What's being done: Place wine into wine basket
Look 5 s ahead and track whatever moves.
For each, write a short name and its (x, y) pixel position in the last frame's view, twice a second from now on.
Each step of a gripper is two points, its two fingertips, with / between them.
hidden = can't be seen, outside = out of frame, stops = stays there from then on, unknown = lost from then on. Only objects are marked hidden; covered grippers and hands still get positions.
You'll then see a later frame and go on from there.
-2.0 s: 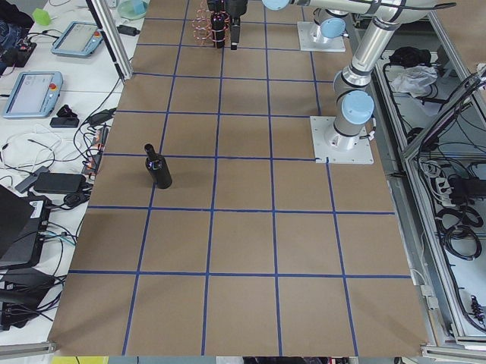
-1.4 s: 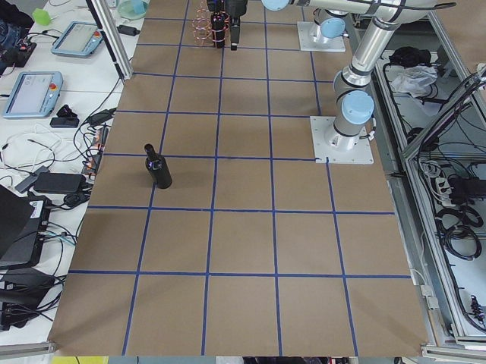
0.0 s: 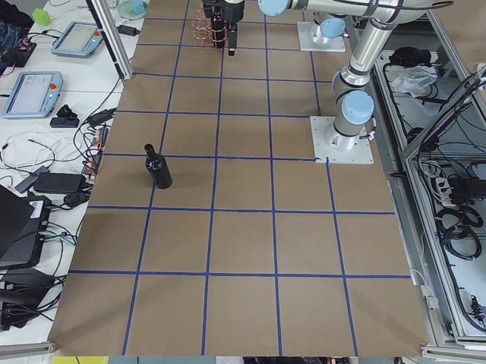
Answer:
dark wine bottle: (159, 169) (159, 169) (159, 169) (159, 169) (159, 169) (159, 169) (159, 169) (159, 169) (159, 168) (166, 149) (175, 125)
robot's left gripper: (231, 55)/(230, 40) (219, 79)/(217, 62) (194, 109)/(194, 89) (166, 139)/(169, 119) (151, 155)/(155, 135) (148, 159)/(152, 139) (149, 159)/(152, 143) (150, 160)/(152, 146) (152, 157)/(153, 150) (151, 150)/(152, 143) (161, 116)/(161, 109)

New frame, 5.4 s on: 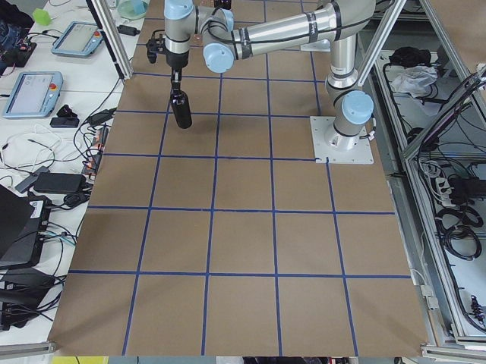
dark wine bottle: (181, 108) (201, 86) (212, 77) (217, 79) (222, 80) (226, 81) stops
robot's left gripper: (177, 91)/(178, 85) (200, 67)/(200, 61) (214, 60)/(214, 54) (221, 64)/(221, 59) (222, 65)/(221, 61) (226, 65)/(225, 55) (220, 53)/(217, 38) (207, 68)/(204, 52) (213, 80)/(208, 65) (218, 82)/(213, 67) (219, 84)/(213, 69)
robot's right gripper: outside outside outside outside outside outside outside (241, 6)/outside (240, 34)/(243, 23) (238, 52)/(242, 40) (231, 60)/(235, 48)

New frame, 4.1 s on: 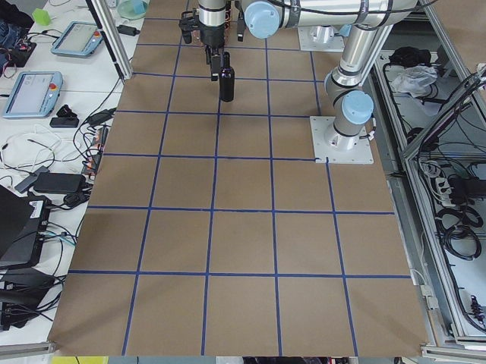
dark wine bottle: (226, 81) (226, 81) (226, 81) (226, 81) (226, 81) (226, 81) (226, 81) (227, 67) (228, 50) (231, 27) (228, 17)
robot's left gripper: (214, 81)/(209, 65) (218, 82)/(213, 67) (219, 84)/(213, 69) (219, 84)/(214, 69) (219, 84)/(214, 69) (219, 84)/(214, 69) (219, 85)/(214, 69) (220, 85)/(214, 69) (219, 82)/(214, 67) (219, 72)/(215, 57) (223, 60)/(221, 46)
robot's right gripper: (240, 39)/(243, 27) (236, 54)/(240, 42) (230, 61)/(234, 49) (227, 66)/(231, 55) (224, 66)/(228, 56) (224, 65)/(227, 58) (224, 65)/(227, 59) (225, 64)/(227, 60) (227, 48)/(228, 45) (228, 2)/outside outside

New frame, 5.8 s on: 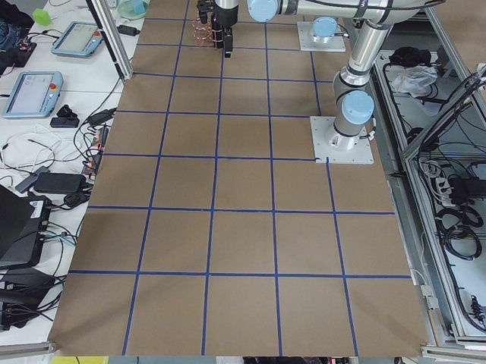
dark wine bottle: (222, 3) (222, 8) (221, 13) (220, 17) stops
robot's left gripper: (228, 57)/(225, 42) (230, 57)/(228, 42) (232, 58)/(234, 43) stops

